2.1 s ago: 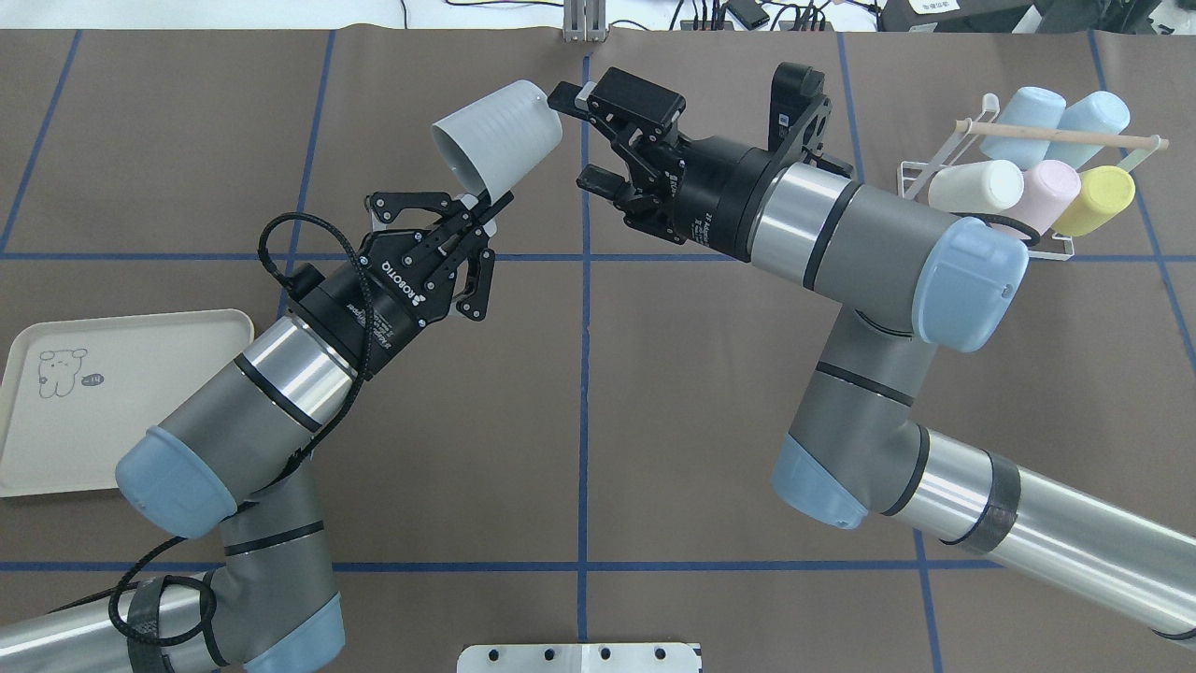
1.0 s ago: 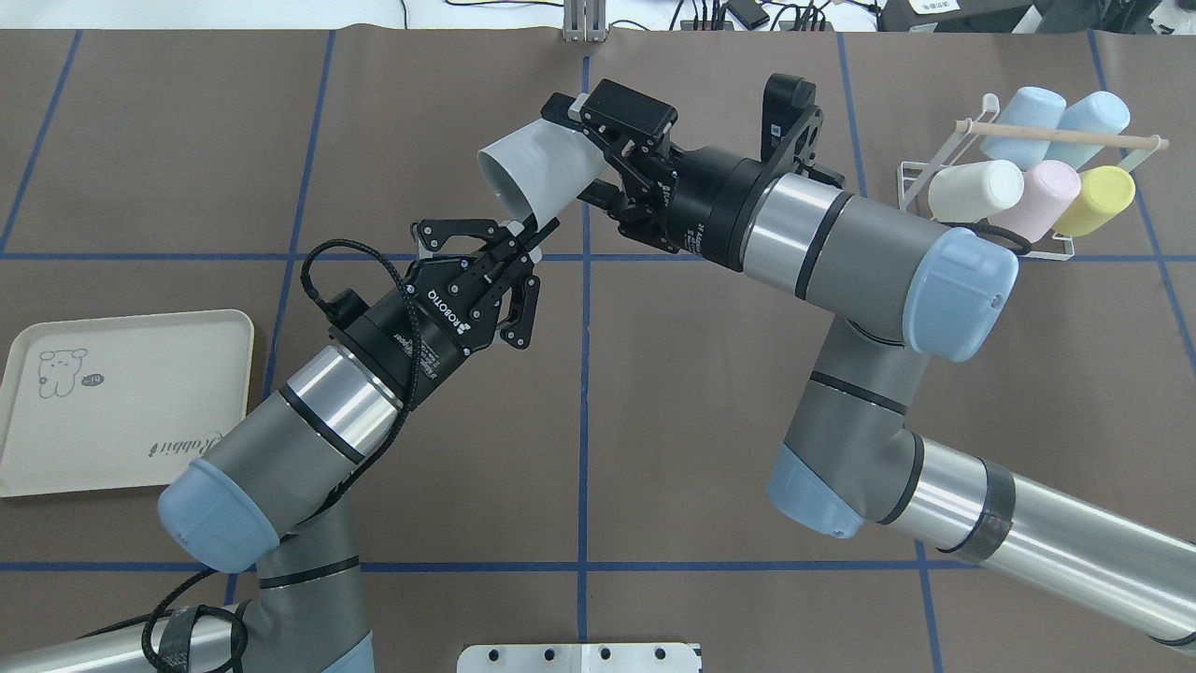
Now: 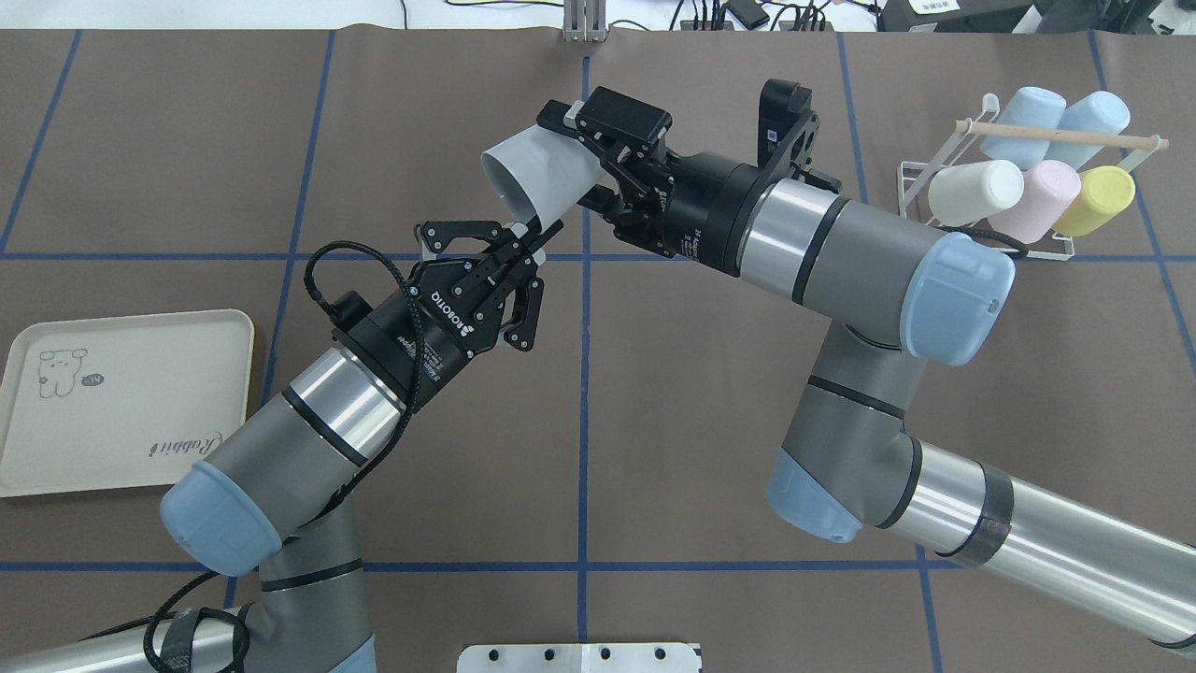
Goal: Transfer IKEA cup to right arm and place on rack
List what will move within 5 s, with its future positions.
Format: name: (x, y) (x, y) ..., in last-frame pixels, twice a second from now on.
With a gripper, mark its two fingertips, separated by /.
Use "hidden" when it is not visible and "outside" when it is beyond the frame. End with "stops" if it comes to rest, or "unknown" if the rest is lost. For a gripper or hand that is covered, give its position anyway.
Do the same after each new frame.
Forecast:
pale grey plastic cup: (546, 172) (546, 174) (555, 153) (688, 73) (826, 12) (965, 5) (1008, 16) (990, 27) (1005, 39) (1012, 54) (1004, 72)
robot's left gripper: (553, 217)/(551, 215) (565, 236)/(540, 201) (564, 264)/(506, 179) (490, 270)/(436, 186) (392, 272)/(378, 202) (290, 261)/(315, 207) (192, 265)/(231, 221) stops
robot's right gripper: (546, 116)/(572, 186) (543, 122)/(564, 175) (556, 100)/(575, 155) outside/(689, 57) outside outside outside outside (982, 16)/(1040, 7) (979, 47)/(1036, 38) (972, 68)/(1027, 58)

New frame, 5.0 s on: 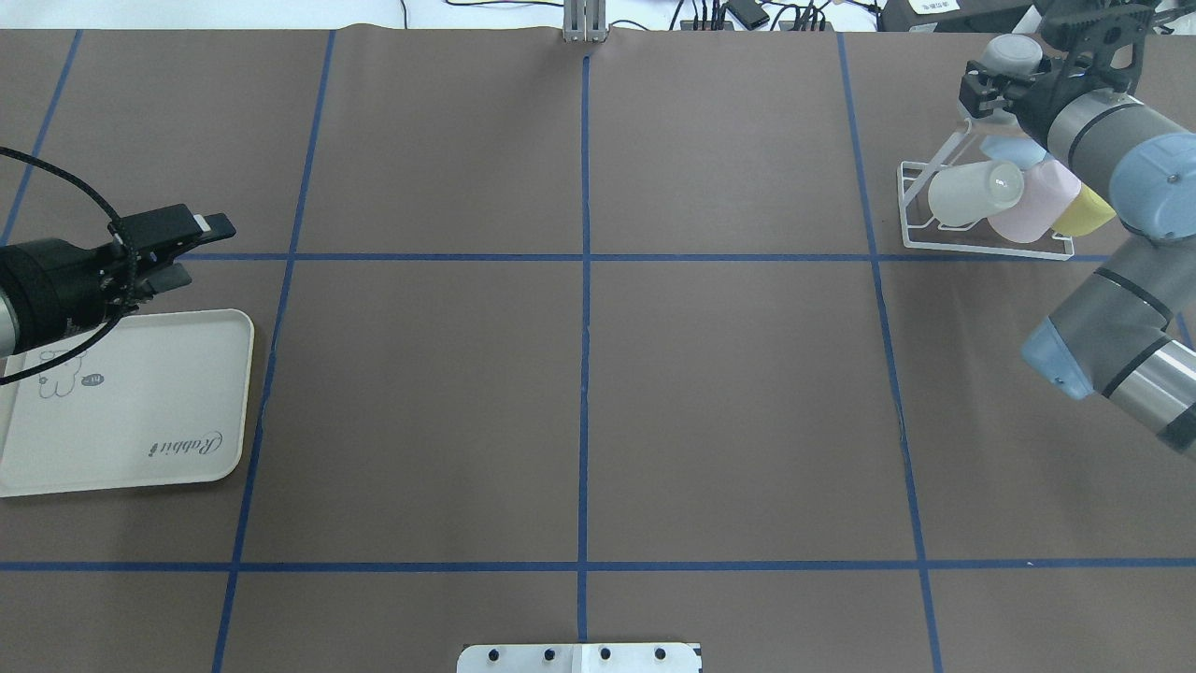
pale grey plastic cup: (1004, 73) (979, 99) (961, 118) stops
robot's left gripper: (187, 269)/(227, 226) (187, 269)/(227, 226) (188, 270)/(228, 227) (137, 252)/(193, 224) outside/(36, 243) outside outside outside outside outside outside
robot's right gripper: (971, 68)/(1027, 58) (965, 80)/(1021, 70) (953, 85)/(1027, 71) (970, 58)/(1046, 43) (1098, 55)/(1178, 30) (1193, 105)/outside outside outside outside outside outside

